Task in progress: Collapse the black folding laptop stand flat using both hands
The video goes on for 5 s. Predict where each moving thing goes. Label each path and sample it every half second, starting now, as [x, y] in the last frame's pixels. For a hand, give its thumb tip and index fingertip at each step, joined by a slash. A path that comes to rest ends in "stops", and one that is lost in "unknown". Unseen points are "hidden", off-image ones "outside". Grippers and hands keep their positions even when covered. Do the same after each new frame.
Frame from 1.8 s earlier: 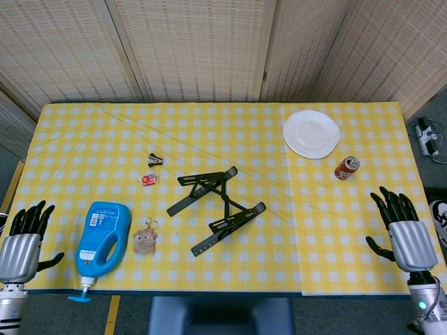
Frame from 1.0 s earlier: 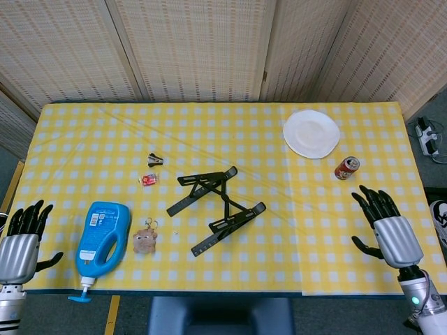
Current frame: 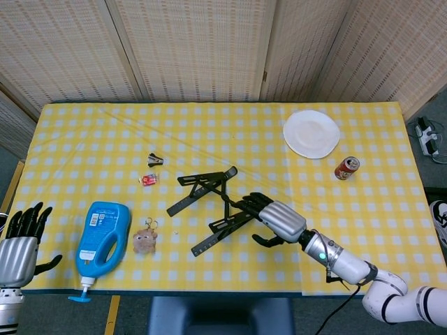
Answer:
black folding laptop stand: [217, 209] [217, 209] [218, 211] [235, 218] [238, 219] [238, 219] [238, 219] [236, 222] [225, 232] [219, 238] [219, 238]
right robot hand: [252, 235]/[231, 204] [230, 233]/[208, 206] [231, 240]/[208, 213] [257, 235]/[237, 213] [268, 229]/[243, 207] [274, 210]/[248, 186] [262, 196]/[241, 177] [247, 197]/[229, 183] [231, 209]/[212, 196] [242, 220]/[221, 200] [266, 251]/[242, 214]

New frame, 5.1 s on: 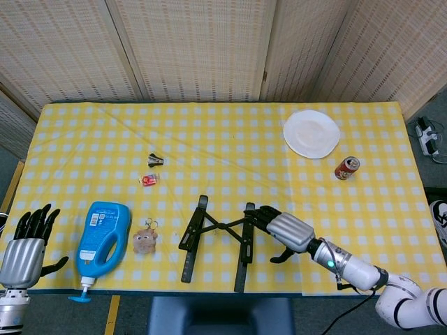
black folding laptop stand: [219, 238] [219, 238] [217, 232] [219, 225] [220, 222] [218, 221] [216, 220] [216, 220] [216, 219] stops
right robot hand: [270, 260]/[245, 219] [245, 257]/[217, 212] [248, 222]/[227, 175] [245, 199]/[233, 150] [249, 197]/[239, 153] [255, 201]/[243, 161] [257, 205]/[247, 161] [252, 204]/[246, 177] [250, 202]/[246, 182] stops

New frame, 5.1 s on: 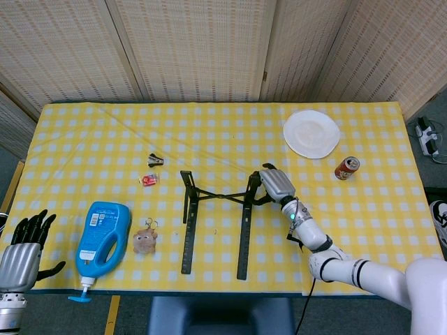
left robot hand: [65, 262]/[56, 214] [77, 250]/[71, 202] [104, 237]/[103, 188] [128, 230]/[127, 183] [149, 225]/[151, 186] [173, 230]/[178, 192] [188, 230]/[194, 195] [192, 226]/[197, 194] [192, 224]/[195, 194] [180, 219]/[180, 191] [181, 208]/[179, 179]
right robot hand: [249, 199]/[249, 182] [255, 195]/[245, 164] [265, 192]/[256, 156] [280, 190]/[272, 151] [285, 190]/[279, 151] [289, 190]/[284, 151] [292, 190]/[288, 151] [295, 190]/[290, 152] [295, 191]/[291, 153] stops

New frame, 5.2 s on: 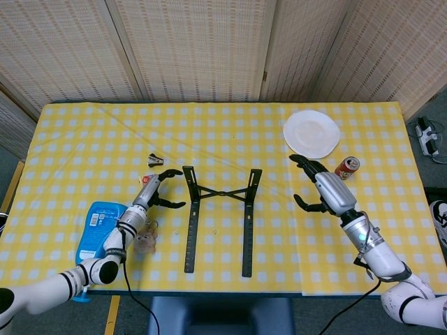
black folding laptop stand: [221, 214] [221, 214] [221, 214] [220, 215] [220, 215] [220, 216] [220, 218] [220, 226] [219, 230] stops
left robot hand: [186, 203]/[183, 173] [194, 201]/[189, 174] [193, 199]/[189, 176] [191, 197]/[188, 178] [190, 198]/[187, 179] [177, 203]/[176, 174] [154, 203]/[153, 169] [142, 203]/[141, 169] [150, 202]/[155, 166] [168, 206]/[180, 169] [183, 213]/[199, 176]
right robot hand: [294, 195]/[289, 156] [295, 194]/[290, 157] [296, 195]/[291, 157] [296, 195]/[291, 157] [292, 198]/[286, 160] [279, 200]/[272, 163] [267, 208]/[256, 171] [272, 231]/[257, 193] [281, 242]/[262, 207] [274, 242]/[255, 214] [265, 243]/[248, 223]

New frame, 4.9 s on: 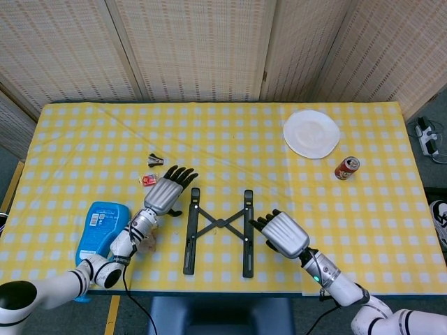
left robot hand: [182, 212]/[198, 174] [186, 217]/[201, 180] [188, 220]/[201, 182] [188, 222]/[201, 183] [190, 224]/[203, 185] [194, 226]/[207, 188] [199, 230]/[212, 192] [195, 228]/[207, 188] [185, 222]/[195, 181] [179, 221]/[188, 179] [176, 220]/[184, 178]
right robot hand: [266, 242]/[249, 221] [262, 245]/[245, 227] [260, 247]/[243, 230] [255, 247]/[239, 233] [248, 249]/[231, 234] [240, 250]/[223, 234] [231, 251]/[215, 236] [227, 253]/[207, 239] [225, 254]/[199, 242] [225, 253]/[198, 242] [224, 253]/[195, 243]

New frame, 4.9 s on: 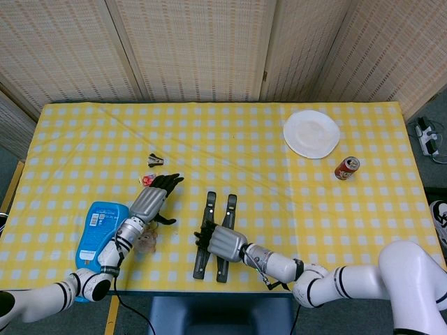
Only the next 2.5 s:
left robot hand: [176, 221]/[184, 179] [174, 220]/[181, 177] [173, 219]/[180, 177] [172, 218]/[179, 175] [142, 206]/[143, 161] [99, 213]/[90, 165]
right robot hand: [224, 253]/[196, 243] [221, 253]/[191, 244] [219, 253]/[196, 244] [219, 252]/[192, 239] [255, 232]/[230, 203] [308, 224]/[295, 185]

